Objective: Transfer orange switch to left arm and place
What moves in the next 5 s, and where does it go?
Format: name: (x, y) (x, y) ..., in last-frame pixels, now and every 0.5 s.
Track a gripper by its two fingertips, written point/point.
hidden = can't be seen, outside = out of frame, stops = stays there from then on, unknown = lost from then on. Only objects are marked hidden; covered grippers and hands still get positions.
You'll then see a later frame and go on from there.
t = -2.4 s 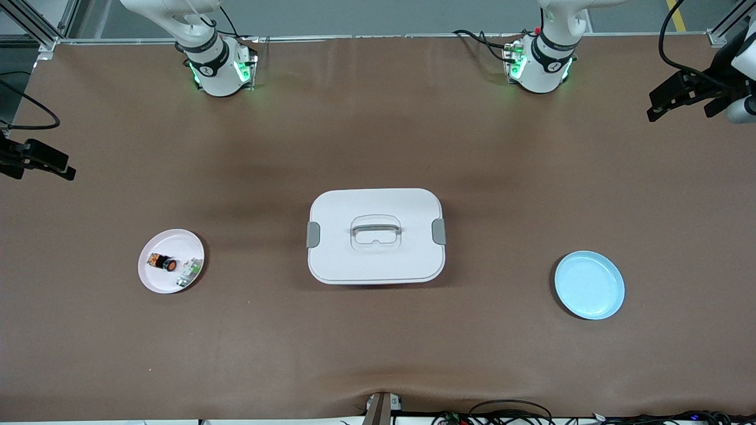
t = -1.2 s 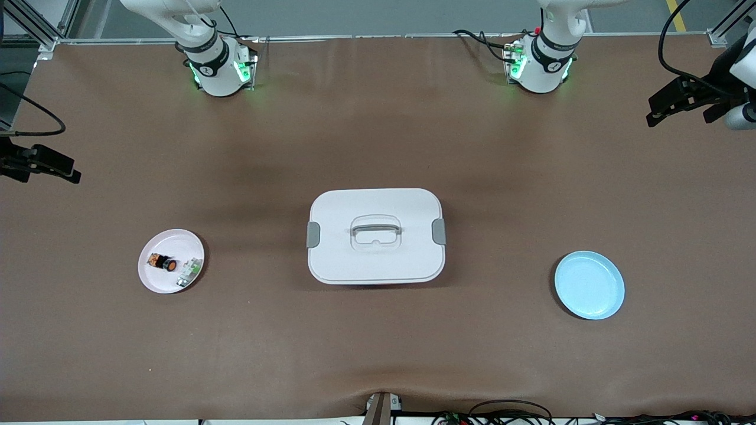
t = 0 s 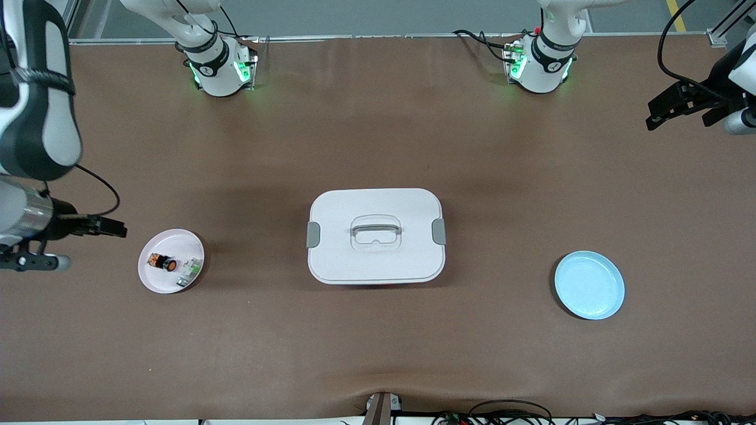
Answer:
orange and black switch: (162, 262) (162, 262) (162, 262) (162, 262) (162, 262) (162, 262) (162, 262) (162, 262) (162, 262) (163, 256) (163, 240)
robot's right gripper: (84, 231)/(123, 233) (110, 242)/(144, 245) (129, 246)/(159, 253) (137, 250)/(166, 257) (144, 252)/(172, 260) (147, 254)/(174, 262) (147, 257)/(174, 265) (148, 257)/(175, 266) (153, 259)/(174, 265) (154, 256)/(175, 261) (153, 235)/(174, 240)

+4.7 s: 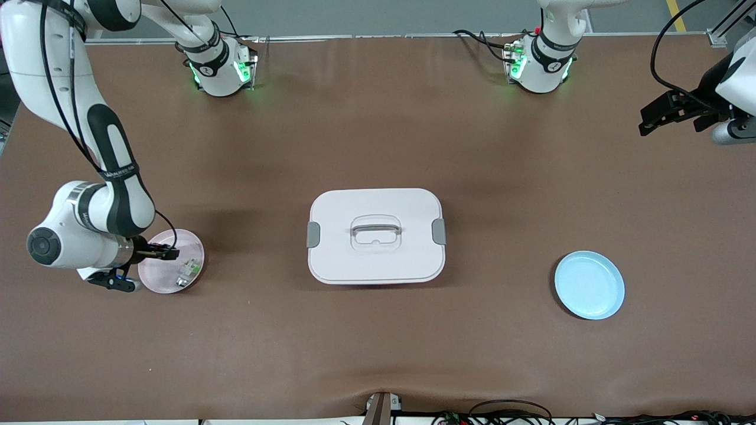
orange and black switch: (163, 253) (173, 227) (197, 205) (227, 194) (265, 186) (303, 179) (345, 171) (381, 161) stops
robot's left gripper: (643, 131)/(693, 128) (643, 134)/(693, 130) (641, 139)/(691, 136) (636, 145)/(685, 143) (609, 150)/(651, 153) (554, 148)/(594, 156) (496, 141)/(533, 151) (445, 146)/(484, 149) (419, 152)/(450, 154) (390, 172)/(417, 172) (376, 178)/(401, 181)
robot's right gripper: (154, 248)/(175, 253) (158, 219)/(180, 226) (196, 195)/(215, 206) (224, 186)/(241, 201) (262, 175)/(277, 194) (311, 166)/(324, 190) (347, 167)/(356, 194) (387, 154)/(394, 182) stops

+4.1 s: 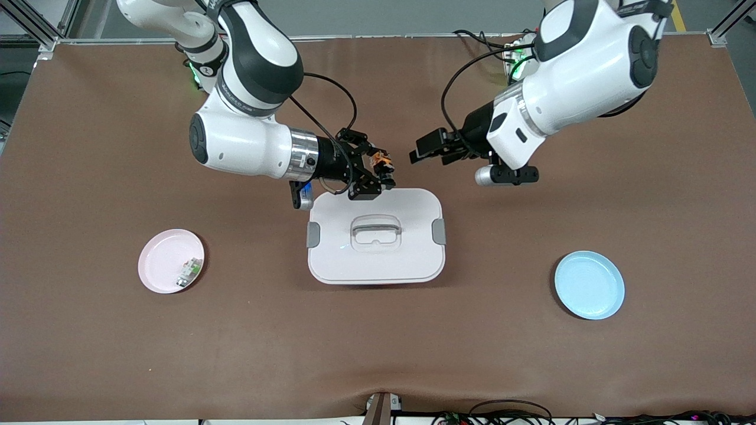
orange and black switch: (380, 162) (381, 162) (381, 162) (382, 162) (384, 160) (386, 157) (404, 168) (463, 198) (558, 230) (589, 251) (593, 271)
robot's left gripper: (412, 158)/(441, 159) (384, 172)/(411, 173) (376, 178)/(400, 181) (373, 168)/(397, 172) (375, 163)/(394, 166) (376, 162)/(388, 164) (394, 167)/(405, 168) (454, 193)/(465, 192) (551, 226)/(562, 226) (583, 244)/(595, 246) (590, 267)/(602, 272)
robot's right gripper: (385, 155)/(393, 184) (385, 156)/(393, 184) (385, 157)/(392, 186) (386, 156)/(394, 185) (387, 156)/(394, 184) (388, 155)/(396, 183) (386, 151)/(396, 186) (373, 148)/(386, 184) (282, 140)/(311, 160) (214, 146)/(249, 151) (156, 161)/(191, 163)

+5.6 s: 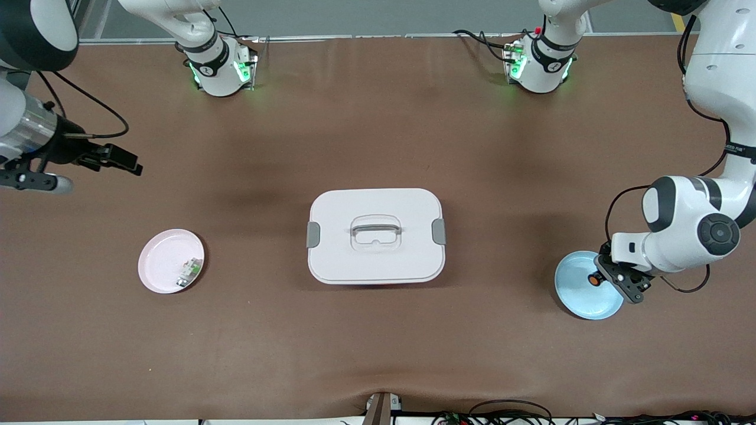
robot's left gripper: (601, 268)/(610, 278) (601, 274)/(607, 285) (597, 272)/(614, 298) (606, 279)/(636, 308) (632, 268)/(676, 285) (632, 236)/(679, 239) (683, 222)/(734, 219) (670, 172)/(725, 169) (662, 132)/(714, 129) (634, 120)/(685, 116) (635, 119)/(687, 118)
robot's right gripper: (102, 167)/(140, 171) (63, 170)/(104, 176) (56, 173)/(98, 180) (44, 173)/(86, 181) (42, 173)/(84, 181) (36, 169)/(78, 177) (35, 169)/(79, 175) (30, 168)/(74, 173) (20, 163)/(65, 169) stops

